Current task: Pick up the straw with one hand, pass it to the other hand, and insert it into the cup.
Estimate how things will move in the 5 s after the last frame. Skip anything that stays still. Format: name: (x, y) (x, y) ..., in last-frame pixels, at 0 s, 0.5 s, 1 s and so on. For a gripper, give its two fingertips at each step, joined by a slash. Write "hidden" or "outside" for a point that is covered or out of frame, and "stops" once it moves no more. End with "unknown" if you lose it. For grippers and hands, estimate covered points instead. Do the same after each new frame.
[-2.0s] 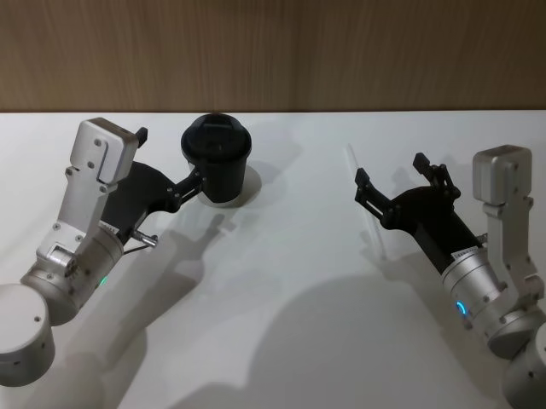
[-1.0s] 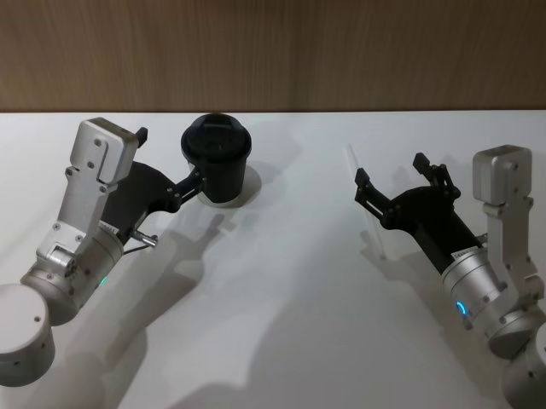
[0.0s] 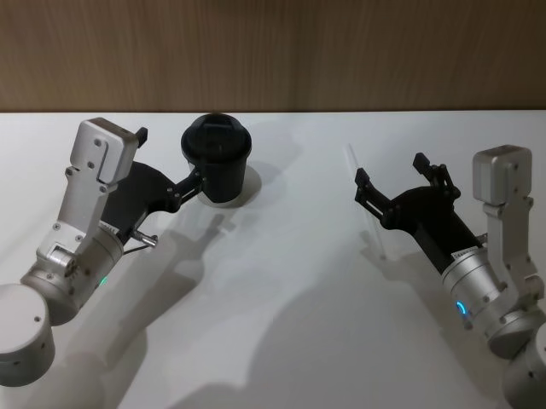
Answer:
robot's right gripper: (361, 173)/(418, 157) (365, 173)/(422, 157) (381, 185)/(438, 169) (379, 191)/(435, 173) (367, 197)/(421, 177) (361, 203)/(413, 182) (355, 209)/(407, 189) (352, 215)/(403, 197) (351, 221)/(401, 203) (353, 224)/(403, 207) (354, 226)/(403, 209)

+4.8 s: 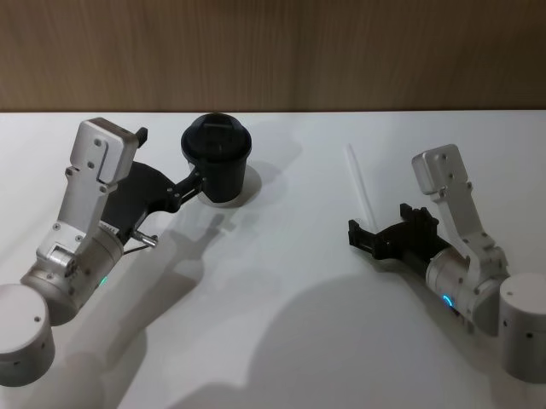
white straw: (365, 201) (365, 201) (363, 200) (361, 199) (365, 168) (369, 118) (366, 64) (348, 43) (320, 45) (306, 47) (305, 47)
robot's left gripper: (145, 131)/(202, 160) (145, 131)/(201, 160) (145, 131)/(202, 160) (145, 131)/(201, 160) (145, 131)/(202, 160) (145, 131)/(201, 160) (145, 131)/(202, 160) (145, 131)/(201, 160) (145, 131)/(201, 160) (145, 131)/(201, 160) (153, 120)/(210, 148)
robot's right gripper: (354, 225)/(403, 208) (357, 225)/(397, 211) (370, 222)/(386, 216) (379, 223)/(381, 223) (384, 208)/(386, 207) (393, 154)/(394, 154) (394, 102)/(396, 101) (370, 82)/(371, 81) (341, 89)/(343, 88) (337, 91)/(338, 90) (336, 91)/(337, 91)

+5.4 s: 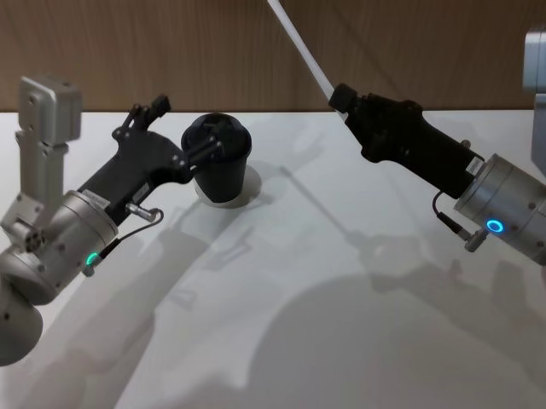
white straw: (304, 48) (304, 48) (304, 48) (304, 48) (304, 48) (304, 48) (304, 48) (302, 48) (298, 49) (292, 51) (270, 63)
robot's left gripper: (167, 97)/(223, 123) (187, 58)/(238, 76) (210, 29)/(248, 29) (236, 17)/(264, 3) (259, 14)/outside (277, 8)/outside outside outside outside (282, 2)/(283, 2) (260, 4)/(261, 4)
robot's right gripper: (336, 92)/(337, 91) (335, 92)/(337, 91) (335, 92)/(337, 91) (335, 92)/(337, 91) (335, 92)/(337, 91) (335, 92)/(337, 91) (335, 92)/(337, 91) (336, 92)/(337, 91) (328, 92)/(338, 86) (317, 97)/(344, 80) (313, 102)/(351, 77)

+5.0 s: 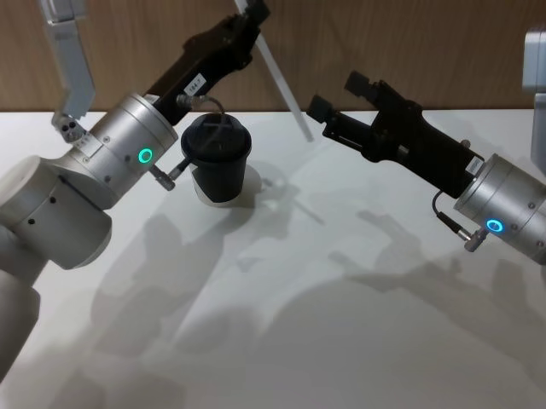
white straw: (270, 63) (244, 51) (218, 39) (212, 42) (211, 49) (210, 56) (211, 59) (212, 62) (212, 65) (209, 63) (207, 65)
robot's left gripper: (260, 4)/(261, 4) outside outside outside (219, 1)/(222, 2) (216, 12)/(218, 13) (212, 13)/(214, 14) (212, 15)/(214, 16) (216, 21)/(218, 22) (213, 20)/(216, 21) (210, 21)/(213, 22)

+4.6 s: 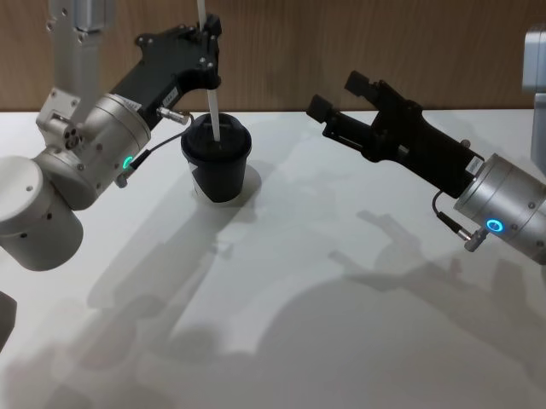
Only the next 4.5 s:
white straw: (208, 62) (207, 66) (207, 72) (204, 79) (208, 86) (212, 137) stops
robot's left gripper: (212, 19)/(214, 20) (211, 23)/(213, 24) (210, 31)/(213, 32) (208, 42)/(211, 43) (212, 52)/(218, 55) (201, 50)/(233, 60) (172, 58)/(231, 78) (156, 76)/(216, 97) (147, 95)/(204, 118) (143, 103)/(200, 128)
robot's right gripper: (313, 102)/(351, 77) (313, 102)/(351, 77) (313, 102)/(351, 77) (313, 102)/(351, 77) (313, 102)/(351, 77) (313, 102)/(351, 77) (313, 102)/(351, 77) (311, 106)/(350, 81) (307, 119)/(348, 94) (306, 125)/(348, 100)

